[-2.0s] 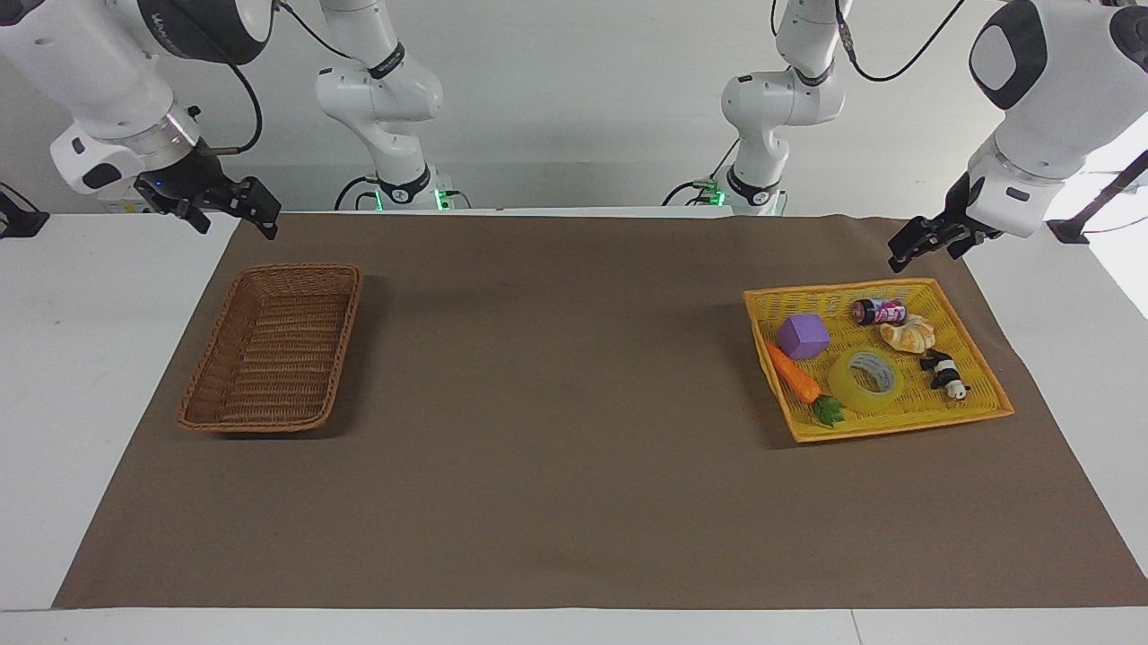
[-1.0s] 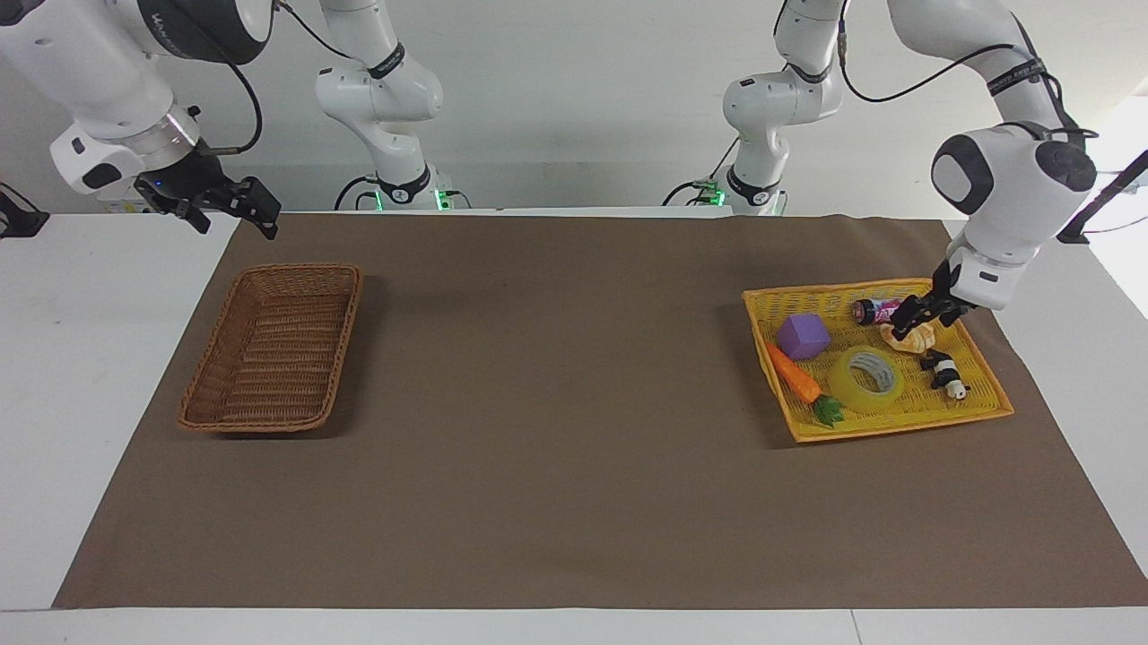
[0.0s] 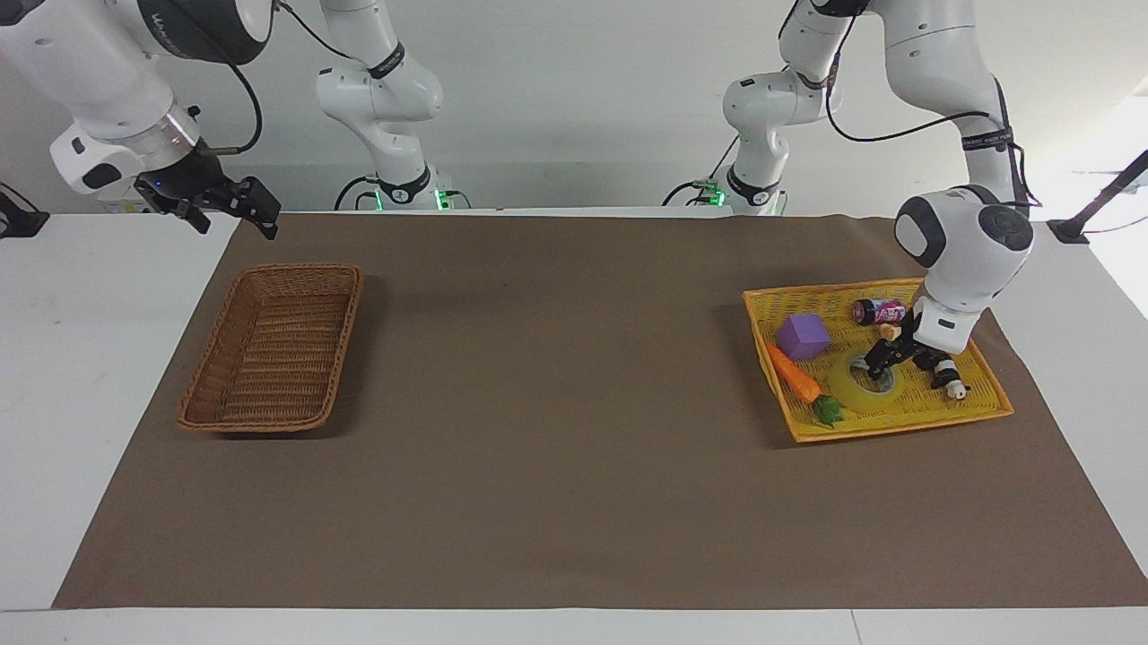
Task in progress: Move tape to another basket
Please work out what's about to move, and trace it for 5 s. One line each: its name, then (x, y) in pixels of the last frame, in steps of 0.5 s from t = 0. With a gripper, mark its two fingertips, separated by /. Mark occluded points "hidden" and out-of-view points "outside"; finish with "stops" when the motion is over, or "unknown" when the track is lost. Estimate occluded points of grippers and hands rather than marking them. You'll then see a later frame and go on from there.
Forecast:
yellow tape roll: (866, 380) (866, 380) (863, 375) (824, 358) (676, 314) (667, 304) stops
robot's left gripper: (877, 377)/(918, 365) (868, 380)/(893, 373) (878, 381)/(888, 378) (861, 367)/(871, 364) (666, 314)/(678, 312) (685, 311)/(697, 309) stops
robot's right gripper: (208, 228)/(271, 233) (208, 228)/(271, 233) (208, 228)/(271, 233) (208, 228)/(271, 233) (208, 228)/(270, 233) (225, 237)/(276, 230) (379, 286)/(407, 261) (501, 311)/(526, 283) (567, 318)/(594, 290) (605, 316)/(634, 289) (618, 311)/(647, 285)

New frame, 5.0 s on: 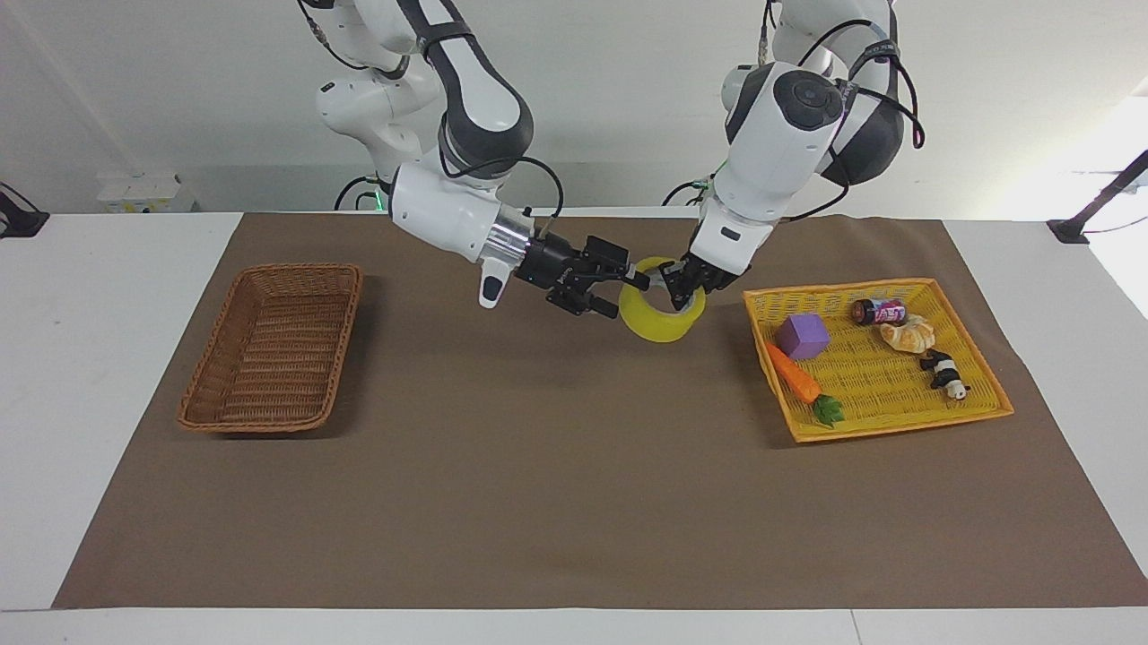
yellow tape roll: (662, 299) (662, 300) (662, 303) (656, 306) (561, 328) (369, 325) (279, 306) (286, 328) (268, 333) (247, 340) (237, 346)
robot's left gripper: (679, 308)/(691, 305) (679, 308)/(691, 306) (679, 308)/(692, 305) (730, 277)/(777, 262) (935, 268)/(979, 250) (948, 267)/(992, 250) (952, 263)/(996, 246) (908, 247)/(961, 236) stops
robot's right gripper: (617, 311)/(646, 285) (629, 309)/(646, 294) (629, 309)/(646, 294) (626, 312)/(643, 299) (530, 335)/(545, 322) (333, 335)/(342, 320) (237, 306)/(248, 293) (260, 333)/(272, 322) (252, 335)/(273, 317) (196, 321)/(239, 296) (190, 277)/(247, 264)

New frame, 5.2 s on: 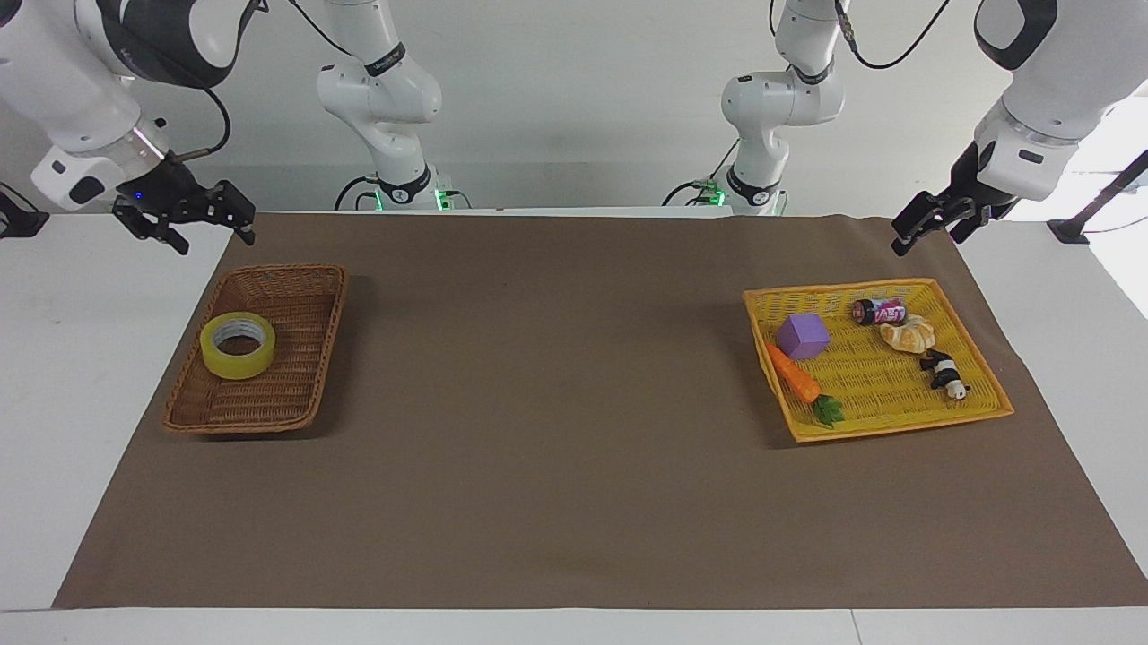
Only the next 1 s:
robot's right gripper: (189, 251)/(250, 242) (157, 201)/(222, 198) (188, 212)/(254, 211)

